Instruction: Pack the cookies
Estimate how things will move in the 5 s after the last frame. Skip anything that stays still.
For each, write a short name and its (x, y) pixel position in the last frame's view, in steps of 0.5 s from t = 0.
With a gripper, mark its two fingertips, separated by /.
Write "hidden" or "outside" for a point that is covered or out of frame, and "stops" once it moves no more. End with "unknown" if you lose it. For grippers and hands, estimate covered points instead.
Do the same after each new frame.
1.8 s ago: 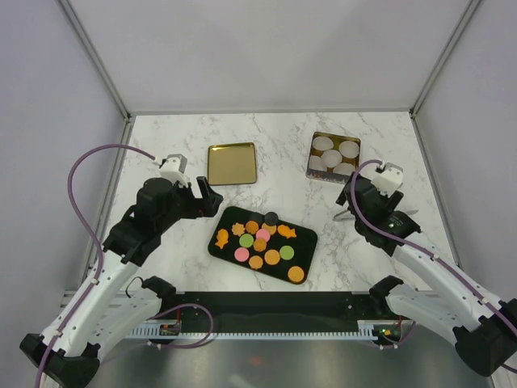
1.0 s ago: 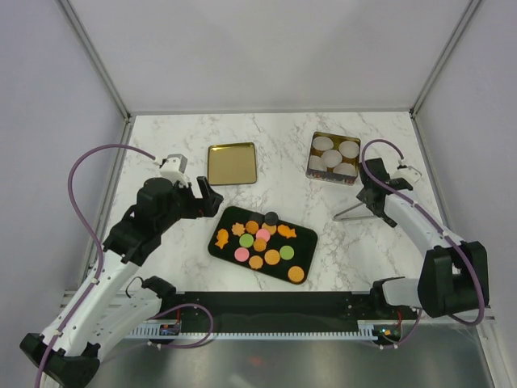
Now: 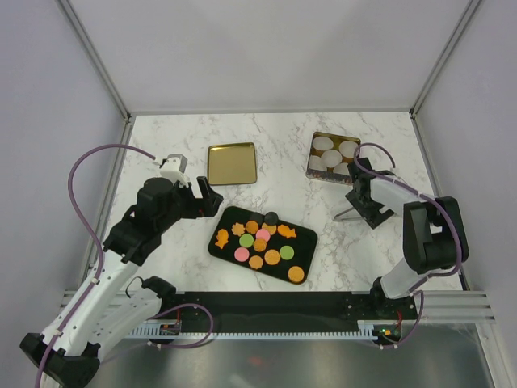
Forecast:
metal tongs: (376, 208) (377, 203) (377, 198) (377, 196) (381, 195) (381, 194) (380, 193) (380, 192) (379, 192) (371, 203) (359, 188)
robot's left gripper: (195, 196)/(221, 196) (195, 196)/(221, 196) (195, 196)/(221, 197) (196, 197)/(222, 197) (196, 197)/(222, 197) (197, 197)/(223, 198) (199, 202)/(225, 202) (199, 206)/(224, 206) stops
robot's right gripper: (357, 206)/(373, 225) (355, 201)/(373, 211) (363, 202)/(379, 209) (361, 202)/(382, 215) (368, 196)/(386, 210) (369, 193)/(386, 205) (367, 188)/(385, 201) (366, 188)/(384, 201) (366, 191)/(383, 203) (363, 202)/(377, 209) (351, 195)/(368, 200)

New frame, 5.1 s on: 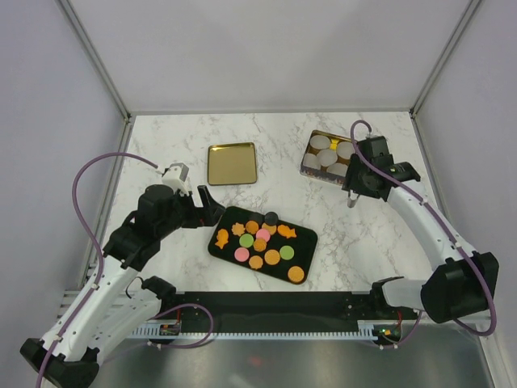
metal tongs: (355, 179) (326, 182) (284, 205) (271, 215) (276, 215) (282, 220) (285, 224) (285, 226) (286, 227) (287, 227) (292, 210)
black sandwich cookie: (271, 217) (271, 217) (271, 217) (271, 217) (271, 217) (271, 217) (271, 217) (271, 217) (271, 217) (272, 217) (276, 200)
robot's right gripper: (346, 187)/(363, 191) (323, 185)/(337, 185) (281, 208)/(294, 203) (268, 218)/(280, 212) (273, 218)/(285, 211) (279, 223)/(292, 216) (281, 229)/(294, 221) (280, 231)/(293, 223) (282, 232)/(293, 225) (283, 231)/(292, 225) (285, 221)/(294, 217)

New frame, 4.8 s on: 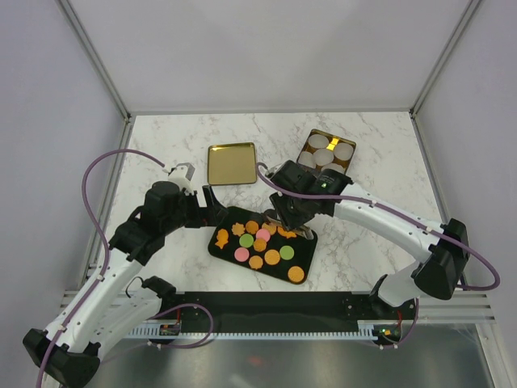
metal tongs: (288, 224) (300, 181) (318, 154) (325, 144) (324, 144) (323, 145) (322, 145) (292, 185) (271, 227) (263, 235) (259, 235)
black sandwich cookie: (271, 214) (286, 169) (311, 144) (320, 134) (319, 135) (319, 139) (318, 143) stops
robot's left gripper: (202, 210)/(226, 210) (202, 210)/(227, 210) (203, 212)/(227, 212) (203, 212)/(226, 212) (203, 212)/(226, 212) (202, 213)/(226, 212) (202, 213)/(226, 213) (199, 213)/(224, 212) (191, 211)/(216, 210) stops
robot's right gripper: (285, 227)/(294, 222) (298, 184)/(307, 182) (319, 147)/(327, 148) (323, 144)/(332, 146) (322, 144)/(331, 146) (320, 146)/(332, 148) (319, 145)/(331, 148) (278, 179)/(290, 176) (268, 235)/(279, 228) (258, 242)/(269, 234) (256, 240)/(267, 232)

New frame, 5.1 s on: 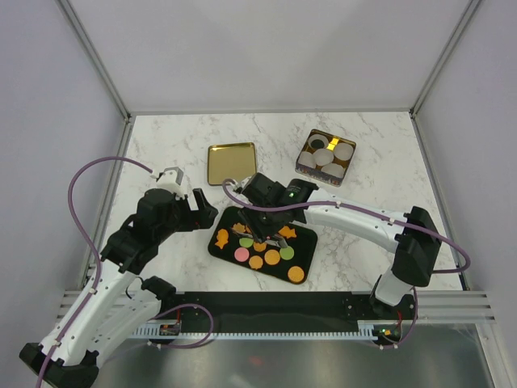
metal tongs: (258, 235) (258, 236) (257, 237) (256, 238) (261, 227) (276, 201) (320, 162) (346, 149) (348, 153) stops
orange flower-shaped cookie: (238, 229) (238, 229) (237, 230) (236, 230) (241, 220) (259, 193) (310, 151) (341, 139) (344, 144) (344, 145) (342, 149)
robot's right gripper: (256, 240)/(267, 232) (255, 241)/(266, 233) (252, 244)/(263, 235) (254, 243)/(262, 236) (257, 235)/(265, 229) (271, 211)/(279, 207) (315, 154)/(324, 155) (346, 148)/(354, 151) (346, 155)/(355, 158) stops

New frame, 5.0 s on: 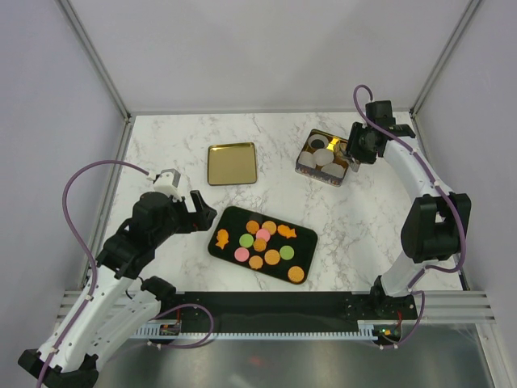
metal tongs: (347, 154) (339, 158) (299, 197) (276, 227) (281, 243) (280, 247) (279, 248) (279, 250) (279, 251) (279, 248) (284, 231)
orange swirl cookie: (259, 244) (259, 244) (259, 244) (259, 244) (259, 244) (259, 244) (259, 244) (259, 244) (260, 243) (261, 240) (266, 221)
robot's right gripper: (345, 156)/(356, 160) (335, 158)/(347, 161) (281, 197)/(293, 194) (269, 235)/(280, 228) (276, 251)/(286, 243) (275, 254)/(286, 246) (274, 255)/(285, 246) (274, 257)/(284, 248) (275, 257)/(284, 249) (275, 252)/(283, 245) (278, 245)/(287, 238)

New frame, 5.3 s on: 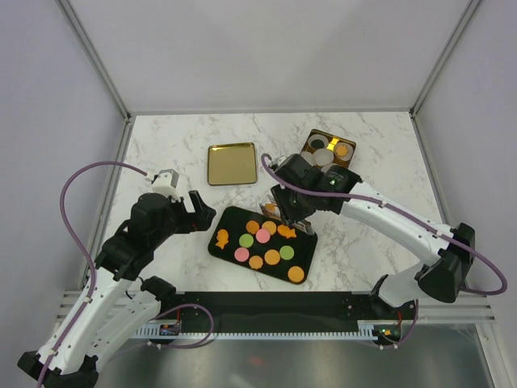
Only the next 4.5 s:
metal tongs: (287, 218) (321, 161) (330, 159) (331, 158) (323, 163) (293, 209) (282, 230) (280, 238) (277, 244) (277, 245)
orange swirl cookie: (271, 208) (313, 150) (325, 151) stops
robot's right gripper: (283, 220)/(293, 215) (315, 164)/(326, 164) (327, 158)/(337, 160) (326, 159)/(338, 161) (323, 161)/(336, 163) (280, 220)/(292, 214) (277, 247)/(288, 238) (273, 250)/(285, 239) stops

